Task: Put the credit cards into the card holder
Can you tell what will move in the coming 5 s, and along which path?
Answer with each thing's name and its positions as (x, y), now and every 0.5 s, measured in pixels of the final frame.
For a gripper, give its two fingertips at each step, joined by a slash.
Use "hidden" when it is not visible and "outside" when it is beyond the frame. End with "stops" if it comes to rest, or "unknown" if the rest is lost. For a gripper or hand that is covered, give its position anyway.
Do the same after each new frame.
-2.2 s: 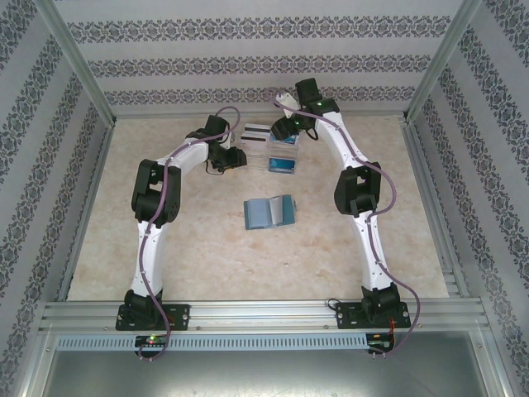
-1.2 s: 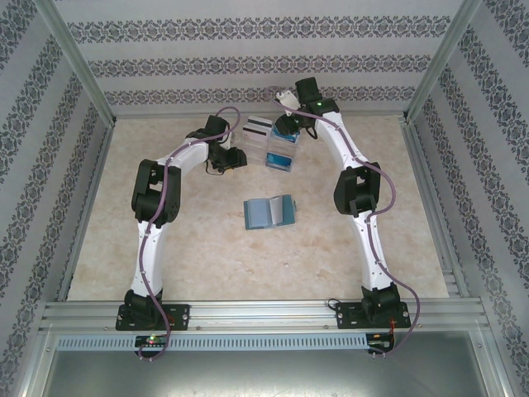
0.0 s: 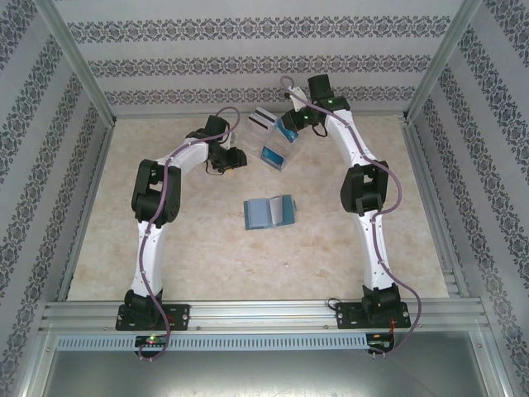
clear acrylic card stand: (270, 139) (270, 139) (270, 140) (266, 146) (260, 159) (256, 167) stops
blue credit card: (287, 130) (288, 127) (286, 130) (282, 138) (278, 149) (275, 157) stops
blue credit card: (272, 157) (272, 157) (271, 158) (268, 164) (264, 178) (262, 187) (261, 187) (263, 186) (265, 185) stops
white card with black stripe: (264, 117) (264, 117) (264, 118) (262, 123) (255, 136) (250, 146) stops
white card with black stripe: (258, 125) (258, 125) (258, 125) (255, 130) (249, 144) (244, 154) stops
robot's left gripper: (233, 168)/(244, 165) (233, 168)/(244, 165) (237, 166)/(247, 163) (236, 148)/(245, 145) (227, 143)/(237, 140) (226, 158)/(236, 154) (240, 135)/(249, 133) (241, 140)/(250, 137) stops
robot's right gripper: (285, 122)/(288, 121) (288, 120)/(291, 119) (285, 122)/(288, 121) (281, 129)/(283, 128) (275, 143)/(276, 142) (271, 152)/(273, 151) (267, 154)/(271, 151) (266, 152)/(272, 147) (267, 146)/(273, 141) (264, 150)/(274, 141) (264, 155)/(273, 147)

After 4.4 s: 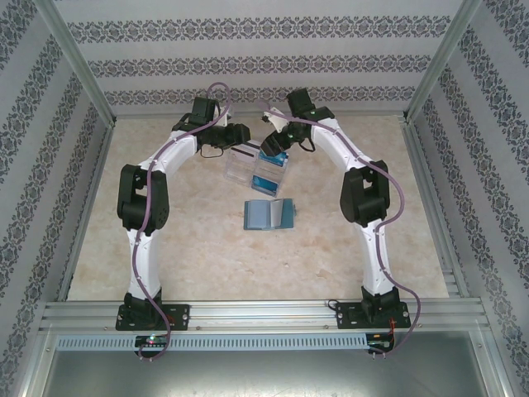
blue credit card: (273, 156) (274, 155) (274, 155) (274, 154) (274, 154) (276, 150) (277, 146) (279, 141) (279, 159) (274, 209) (277, 216)
robot's left gripper: (241, 141)/(250, 138) (241, 141)/(250, 138) (241, 141)/(250, 138) (241, 141)/(250, 138) (241, 141)/(250, 138) (241, 141)/(250, 138) (241, 141)/(250, 138) (241, 141)/(250, 138) (236, 162)/(245, 158) (237, 198)/(246, 195) (244, 210)/(252, 207)
robot's right gripper: (264, 150)/(275, 141) (263, 156)/(273, 147) (266, 152)/(276, 144) (268, 149)/(276, 142) (269, 147)/(277, 140) (272, 142)/(276, 138) (273, 139)/(275, 137) (275, 133)/(276, 132) (282, 147)/(282, 147) (277, 213)/(277, 213) (282, 205)/(282, 206)

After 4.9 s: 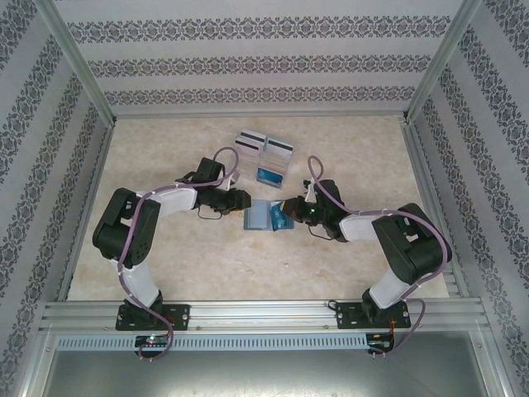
blue credit card: (278, 217) (276, 213) (273, 211) (268, 213) (264, 215) stops
robot's left gripper: (243, 208)/(252, 206) (244, 217)/(251, 215) stops
robot's right gripper: (282, 207)/(282, 207) (280, 205)/(280, 205) (277, 201)/(277, 201) (273, 201)/(273, 201) (265, 205)/(265, 205) (267, 201)/(277, 203) (265, 210)/(272, 211) (260, 214)/(267, 215) (259, 212)/(274, 210) (256, 222)/(277, 217) (256, 223)/(277, 217)

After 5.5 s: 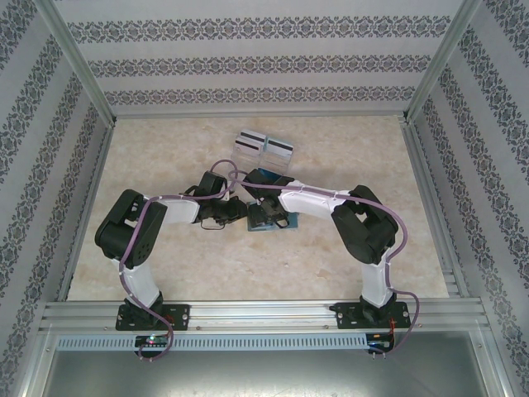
teal card holder wallet: (273, 215) (274, 211) (273, 211) (272, 210) (271, 210) (270, 210) (267, 211) (267, 211) stops

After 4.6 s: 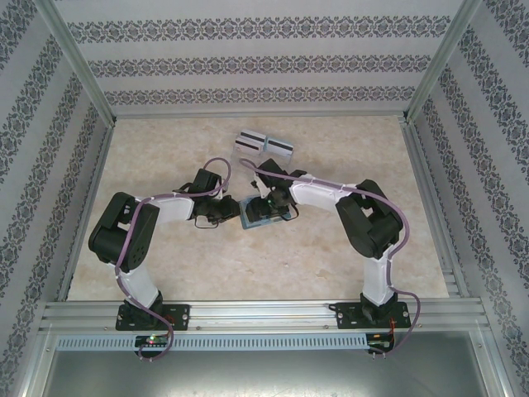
blue credit card: (255, 213) (256, 207) (255, 206) (255, 206) (255, 206) (255, 206) (256, 206) (257, 206) (258, 205) (260, 205) (264, 205)
robot's left gripper: (236, 215)/(240, 213) (242, 202)/(246, 201) (248, 198)/(250, 197) (242, 198)/(244, 197) (238, 195)/(239, 194) (249, 204)/(250, 204) (252, 204)/(253, 204) (253, 204)/(253, 204) (252, 204)/(253, 204) (255, 202)/(255, 202) (269, 200)/(270, 200)
robot's right gripper: (252, 217)/(267, 214) (254, 210)/(266, 212) (252, 208)/(263, 212) (251, 208)/(262, 212) (250, 208)/(261, 211) (250, 208)/(261, 212) (249, 210)/(264, 212) (252, 206)/(271, 206) (283, 197)/(301, 201) (277, 204)/(290, 207) (277, 204)/(290, 207)

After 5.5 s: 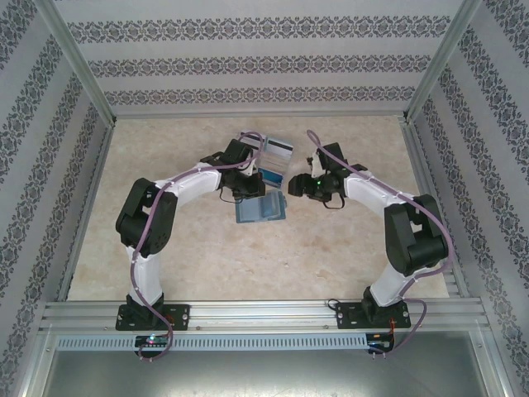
white card with black stripe: (279, 149) (279, 149) (279, 149) (279, 149) (277, 149) (277, 149) (278, 148) (278, 146) (277, 143) (277, 141) (277, 138)
robot's left gripper: (263, 195)/(264, 195) (233, 164)/(237, 162) (228, 155)/(235, 152) (227, 158)/(235, 155) (227, 163)/(235, 160) stops
robot's right gripper: (291, 191)/(307, 195) (293, 150)/(314, 147) (281, 149)/(301, 139) (279, 146)/(300, 136) (276, 146)/(296, 135) (276, 152)/(295, 141) (279, 148)/(297, 138) (280, 146)/(297, 137) (282, 144)/(296, 138) (285, 141)/(294, 137) (287, 139)/(292, 137)

